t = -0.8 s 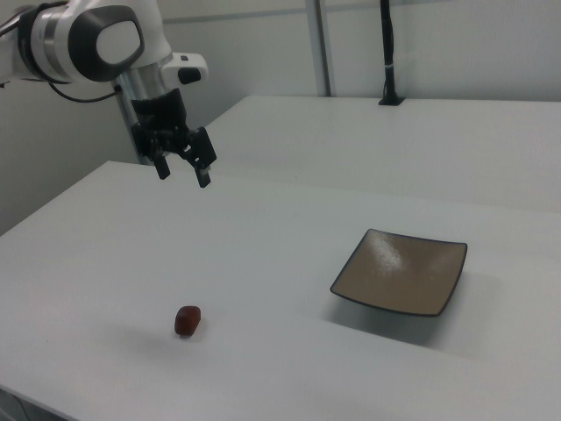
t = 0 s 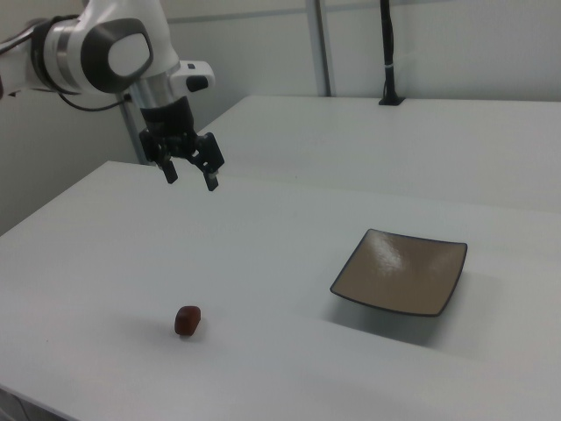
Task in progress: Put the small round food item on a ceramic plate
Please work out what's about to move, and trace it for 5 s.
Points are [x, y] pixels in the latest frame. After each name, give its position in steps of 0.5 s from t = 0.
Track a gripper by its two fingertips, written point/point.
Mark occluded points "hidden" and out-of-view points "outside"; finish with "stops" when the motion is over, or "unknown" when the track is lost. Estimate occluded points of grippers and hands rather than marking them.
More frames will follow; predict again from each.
small reddish-brown food item: [188, 320] [188, 320] [188, 320] [188, 320] [187, 320] [187, 320] [188, 301] [189, 279] [200, 256] [234, 230] [280, 225]
gripper: [213, 189]/[175, 183] [223, 221]/[180, 219] [225, 265]/[182, 263] [217, 292]/[176, 289] [208, 307]/[169, 305] [205, 323]/[168, 322] [195, 327]/[181, 326] [194, 309]/[185, 309] [209, 253]/[203, 253] [232, 229]/[225, 228] [297, 219]/[290, 219]

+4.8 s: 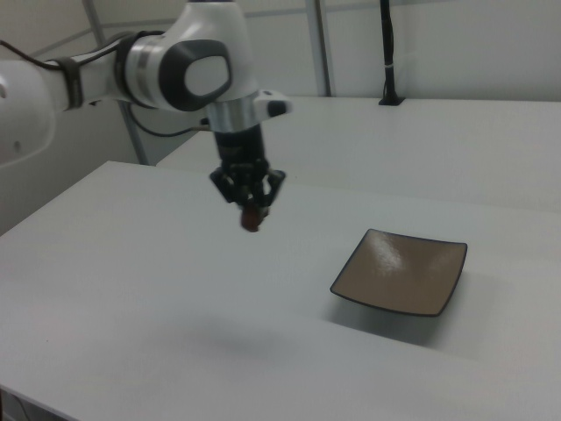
small reddish-brown food item: [252, 217] [313, 235] [373, 254] [398, 266] [400, 273] stops
gripper: [259, 224]/[252, 224] [343, 225]/[336, 225] [400, 253]/[394, 253] [409, 276]/[403, 275] [423, 283]/[397, 279] [429, 282]/[386, 275] [421, 255]/[378, 249] [349, 184]/[304, 177] [243, 157]/[200, 150] [199, 165]/[157, 159] [218, 177]/[177, 170]

